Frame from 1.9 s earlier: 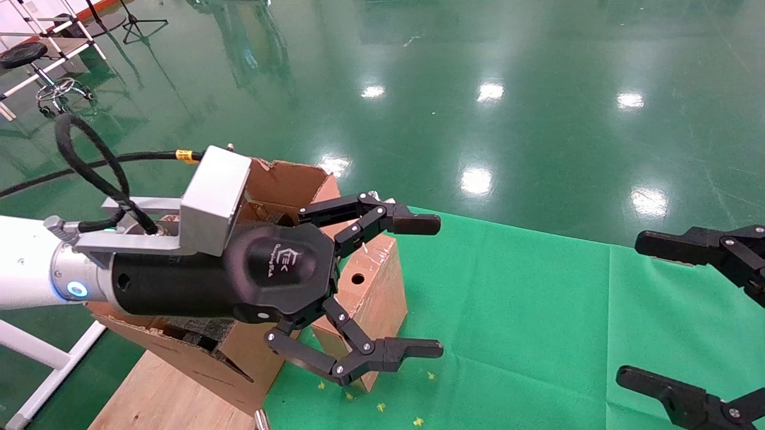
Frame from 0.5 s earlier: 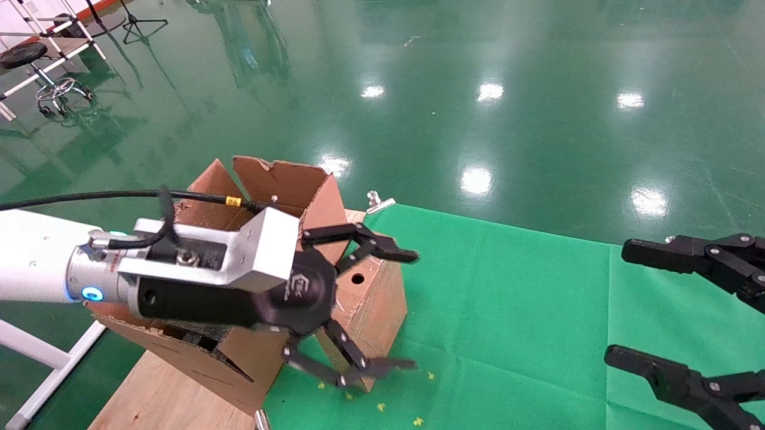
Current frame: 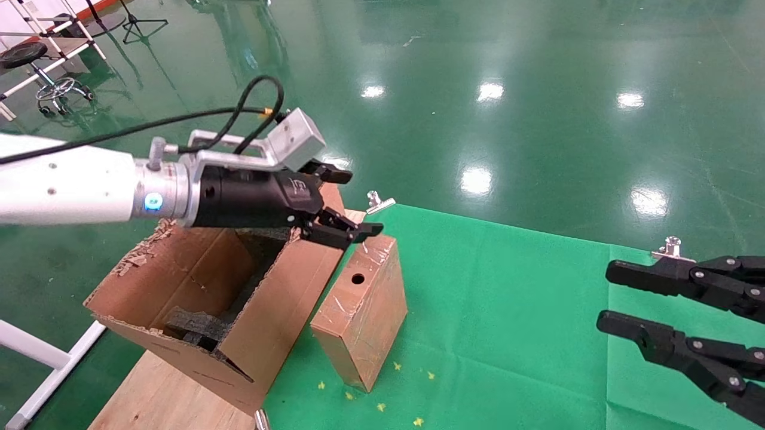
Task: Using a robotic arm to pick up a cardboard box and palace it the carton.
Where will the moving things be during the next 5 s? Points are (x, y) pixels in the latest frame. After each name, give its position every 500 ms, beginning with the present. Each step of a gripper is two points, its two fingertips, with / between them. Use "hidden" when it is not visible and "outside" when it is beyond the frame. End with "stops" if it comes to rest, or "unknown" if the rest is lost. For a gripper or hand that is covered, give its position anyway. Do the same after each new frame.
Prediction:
small taped cardboard box: (360, 311) (360, 311) (360, 311) (360, 311) (360, 311) (362, 312) (358, 295) (323, 216) (252, 225) (194, 231) (182, 227)
robot's left gripper: (400, 258)/(380, 209) (385, 271)/(359, 231) (392, 303)/(365, 263) (396, 320)/(371, 277) (396, 319)/(371, 277) (396, 315)/(375, 281) (384, 291)/(375, 273) (328, 162)/(321, 151) (239, 153)/(232, 144) (208, 199)/(200, 192) (202, 201)/(193, 194)

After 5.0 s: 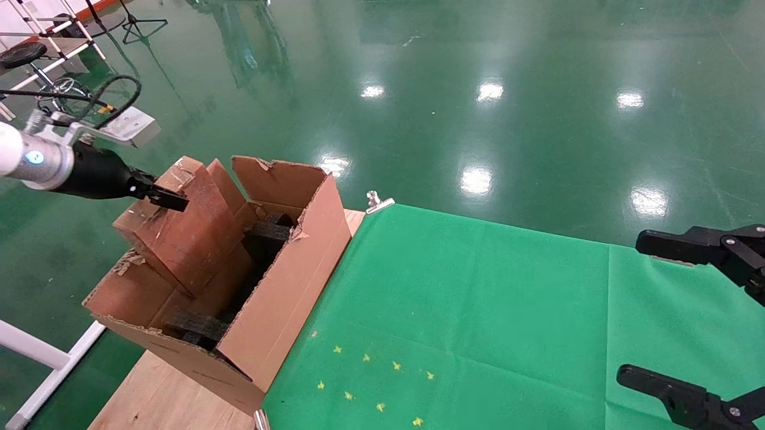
small taped cardboard box: (182, 227) (197, 237) (207, 258) (208, 266) (208, 265) (225, 284) (238, 299) stops
robot's left gripper: (202, 201)/(193, 194) (217, 215)/(208, 209) (226, 243)/(219, 238) (229, 251)/(222, 246) (230, 251)/(221, 246) (239, 242)/(221, 231) (269, 198)/(243, 178) (283, 192)/(255, 169) (332, 191)/(307, 163) (385, 205)/(363, 165) (436, 256)/(421, 191)

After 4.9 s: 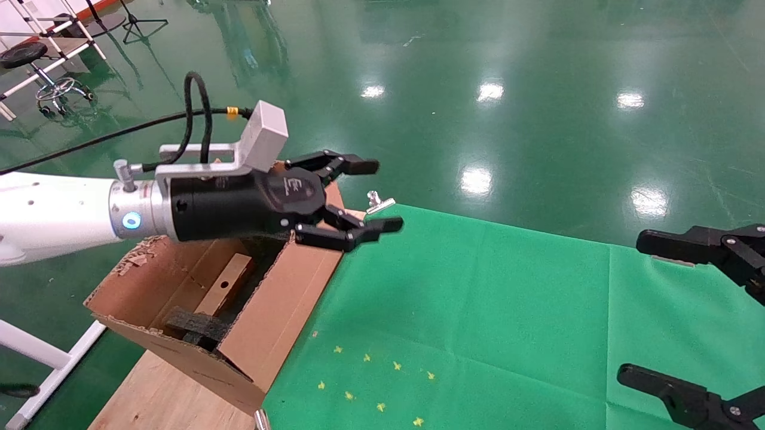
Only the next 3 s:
robot's left gripper: (426, 241)/(409, 183) (470, 364)/(466, 251) outside/(482, 292) (476, 417)/(478, 280) (476, 411)/(476, 277) stops

